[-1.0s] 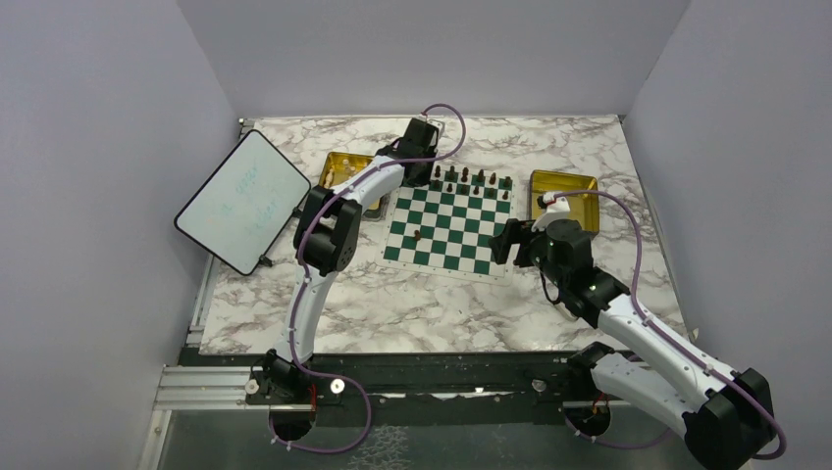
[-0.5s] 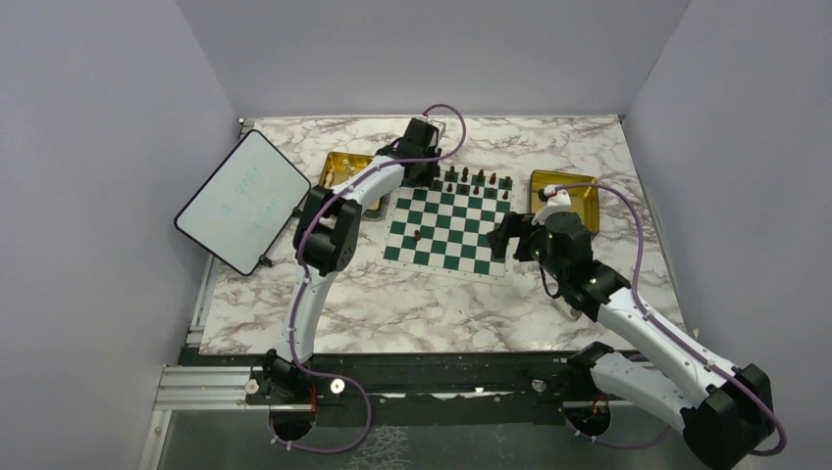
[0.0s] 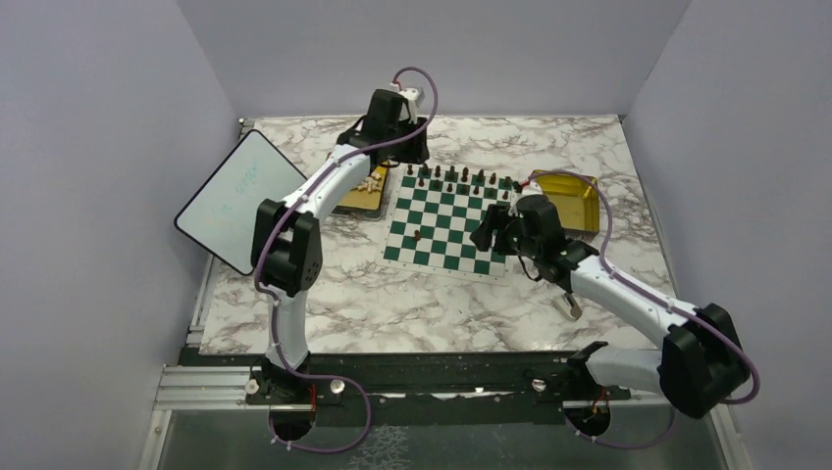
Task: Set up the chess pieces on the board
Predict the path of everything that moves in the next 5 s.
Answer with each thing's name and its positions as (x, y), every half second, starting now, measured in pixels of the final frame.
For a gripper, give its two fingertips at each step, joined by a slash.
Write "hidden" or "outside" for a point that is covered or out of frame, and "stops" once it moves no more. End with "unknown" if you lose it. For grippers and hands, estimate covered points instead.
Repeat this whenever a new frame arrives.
robot's left gripper: (412, 154)/(426, 156) (367, 205)/(390, 203) (348, 221)/(375, 217) (348, 219)/(375, 216) (349, 219)/(376, 217) (354, 219)/(378, 218) (380, 224)/(393, 222) (393, 228)/(401, 225) (401, 228)/(407, 225) stops
robot's right gripper: (472, 235)/(494, 236) (428, 243)/(448, 241) (414, 235)/(427, 233) (412, 232)/(422, 230) (414, 237)/(421, 235) (416, 240)/(420, 238) (413, 238)/(416, 234) (405, 231)/(408, 227) stops

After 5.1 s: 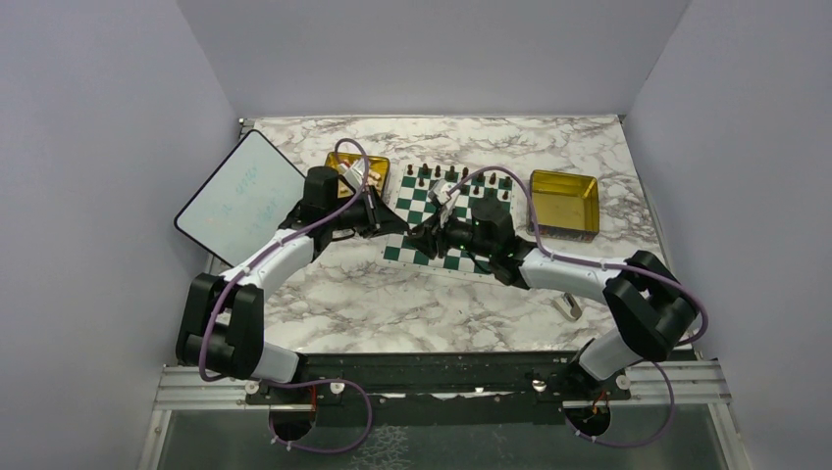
dark chess pawn: (410, 231) hidden hidden hidden hidden hidden hidden hidden hidden (407, 180) hidden
robot's left gripper: (407, 225)/(409, 225) (411, 194)/(413, 194) (411, 171)/(413, 171) (408, 168)/(410, 168) (408, 175)/(410, 175) (406, 176)/(408, 176) (408, 174)/(410, 175) (407, 176)/(410, 177) (403, 176)/(414, 178) (406, 156)/(422, 158) (392, 183)/(425, 188)
robot's right gripper: (404, 240)/(411, 230) (416, 247)/(442, 228) (446, 255)/(477, 242) (451, 259)/(483, 247) (454, 258)/(486, 248) (455, 257)/(488, 247) (456, 257)/(489, 246) (456, 256)/(489, 246) (457, 257)/(490, 247) (457, 245)/(491, 242) (470, 228)/(507, 230)

